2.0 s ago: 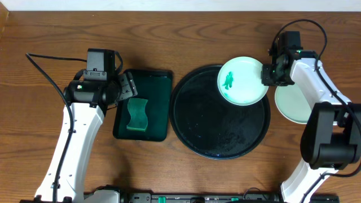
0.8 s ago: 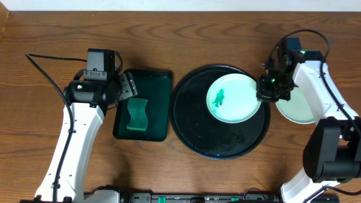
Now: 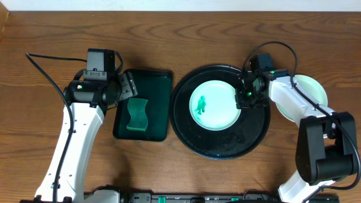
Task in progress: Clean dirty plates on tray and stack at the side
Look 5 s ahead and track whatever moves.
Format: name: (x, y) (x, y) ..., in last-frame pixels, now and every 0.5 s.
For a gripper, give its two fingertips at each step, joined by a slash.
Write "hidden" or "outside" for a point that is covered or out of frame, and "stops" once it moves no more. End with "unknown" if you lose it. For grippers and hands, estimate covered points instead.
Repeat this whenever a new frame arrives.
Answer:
green sponge: (137, 114) (137, 114) (137, 114) (137, 114) (137, 114) (137, 114) (137, 114) (137, 114) (137, 114) (136, 112) (134, 104)
robot's left gripper: (108, 90)/(130, 84) (109, 91)/(131, 84) (115, 108)/(136, 102) (123, 118)/(141, 113) (125, 115)/(140, 111) (129, 110)/(142, 107) (129, 112)/(141, 110) (132, 115)/(141, 113) (136, 115)/(139, 114) (135, 108)/(136, 108) (128, 97)/(130, 97)

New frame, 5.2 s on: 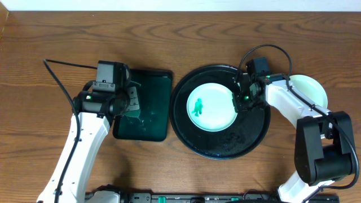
green sponge: (133, 100) (133, 101) (133, 101) (133, 101) (133, 101) (133, 101) (136, 98) (149, 94) (189, 93) (192, 100) (194, 103)
robot's left gripper: (129, 98)/(130, 97) (129, 98)/(131, 98) (129, 98)/(131, 98) (129, 98)/(131, 98) (129, 98)/(131, 98) (129, 98)/(131, 98) (131, 94)/(132, 94) (152, 89)/(154, 89) (189, 91)/(191, 91) (193, 98)/(194, 98) (194, 99)/(195, 99)
robot's right gripper: (236, 107)/(236, 107) (235, 104)/(236, 104) (237, 105)/(237, 105) (238, 103)/(243, 103) (238, 105)/(241, 105) (236, 106)/(236, 106) (236, 106)/(236, 106) (236, 107)/(236, 107) (233, 108)/(233, 108) stops

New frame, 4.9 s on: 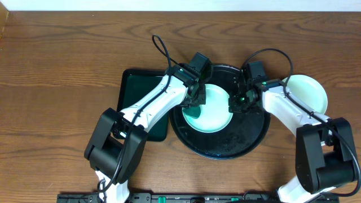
green sponge: (194, 103) (194, 104) (194, 104) (194, 105) (196, 105) (206, 106) (206, 98) (197, 102) (199, 104) (203, 102) (201, 105)
robot's left gripper: (193, 100)/(195, 100) (193, 100)/(194, 100) (191, 102)/(193, 102) (191, 103)/(193, 103) (195, 104)/(196, 104) (206, 107)/(207, 107) (202, 91)/(203, 91) (192, 100)/(193, 100) (199, 104)/(200, 103) (209, 103)/(211, 103) (188, 102)/(189, 102)

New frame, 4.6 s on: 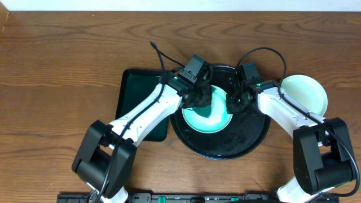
green sponge: (204, 101) (200, 105) (199, 108) (208, 107) (202, 108) (196, 110) (200, 112) (203, 109) (170, 103) (138, 108) (136, 116)
robot's left gripper: (204, 99)/(205, 99) (189, 103)/(190, 103) (205, 111)/(206, 111) (210, 106)/(211, 106) (197, 96)/(199, 96) (194, 99)/(195, 99) (198, 113)/(199, 113) (214, 112)/(216, 112) (157, 97)/(158, 97) (134, 105)/(136, 105) (134, 115)/(135, 115)
robot's right gripper: (231, 107)/(231, 107) (231, 107)/(231, 107) (231, 107)/(231, 107) (231, 107)/(231, 107) (231, 107)/(231, 107) (231, 107)/(231, 107) (229, 108)/(229, 108) (229, 108)/(229, 108) (226, 108)/(232, 108) (228, 114)/(233, 113) (229, 115)/(233, 115)

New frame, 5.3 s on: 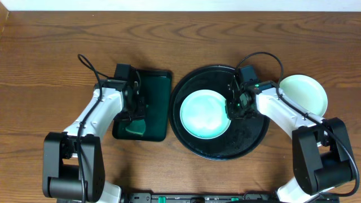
mint plate with green stain: (206, 114) (211, 111) (215, 108) (220, 105) (202, 93) (184, 81) (168, 77) (160, 72) (152, 71) (143, 68) (144, 66)
robot's left gripper: (134, 116)/(139, 115) (125, 92)/(141, 88) (112, 86)/(135, 81) stops
robot's right gripper: (228, 115)/(234, 115) (228, 115)/(233, 115) (230, 113)/(230, 113) (244, 106)/(244, 106) (241, 94)/(241, 94) (210, 82)/(210, 82) (191, 80)/(191, 80) (186, 68)/(186, 68) (177, 61)/(177, 61) (161, 53)/(161, 53) (159, 52)/(159, 52)

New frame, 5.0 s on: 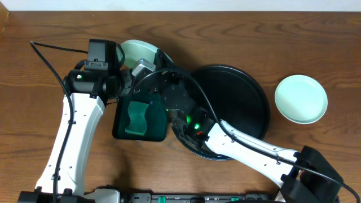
mint plate with green stain: (144, 66) (144, 67) (144, 67) (157, 81) (184, 62) (251, 68) (303, 87) (312, 102) (305, 99) (301, 99) (301, 99)
robot's right gripper: (159, 52)/(159, 52) (157, 53)/(157, 53) (158, 54)/(158, 54) (175, 68)/(175, 68) (209, 53)/(209, 53) (282, 72)/(282, 72) (338, 103)/(338, 103) (337, 118)/(337, 118) (324, 107)/(335, 121) (296, 96)/(305, 101) (255, 96)/(280, 97)

